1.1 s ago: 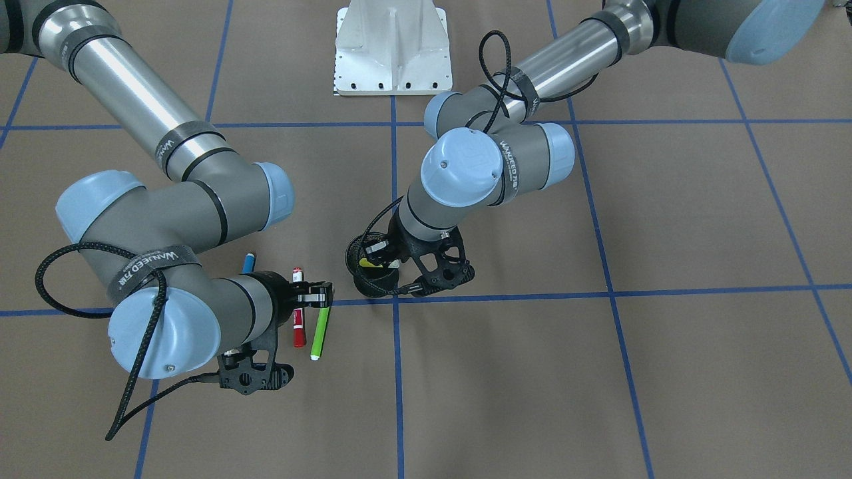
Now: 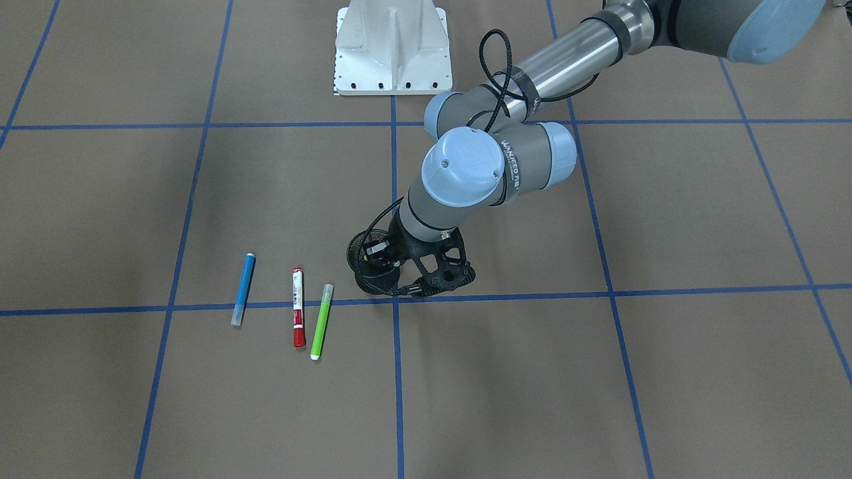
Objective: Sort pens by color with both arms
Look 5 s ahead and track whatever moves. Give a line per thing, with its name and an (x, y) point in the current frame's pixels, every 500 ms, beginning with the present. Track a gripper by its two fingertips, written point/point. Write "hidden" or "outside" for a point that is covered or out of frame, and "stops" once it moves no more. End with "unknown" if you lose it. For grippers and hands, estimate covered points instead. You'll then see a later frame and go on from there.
yellow marker pen: (378, 263) (383, 262) (387, 266) (390, 281) (369, 301) (357, 317) (367, 322) (376, 326) stops
robot's left gripper: (397, 262)/(387, 264) (399, 265)/(390, 267) (408, 255)/(398, 257) (413, 271)/(401, 272) (379, 290)/(368, 291) (367, 300)/(357, 300) (379, 304)/(348, 305) (398, 300)/(335, 297) (502, 328)/(431, 327) (669, 343)/(597, 337) (804, 318)/(736, 308)

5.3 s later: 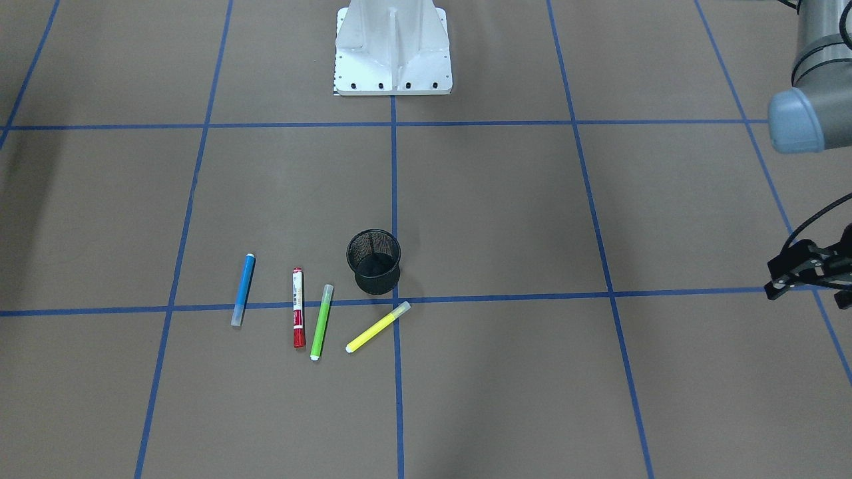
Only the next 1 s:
robot's left gripper: (835, 304)/(770, 295) outside/(846, 285) outside

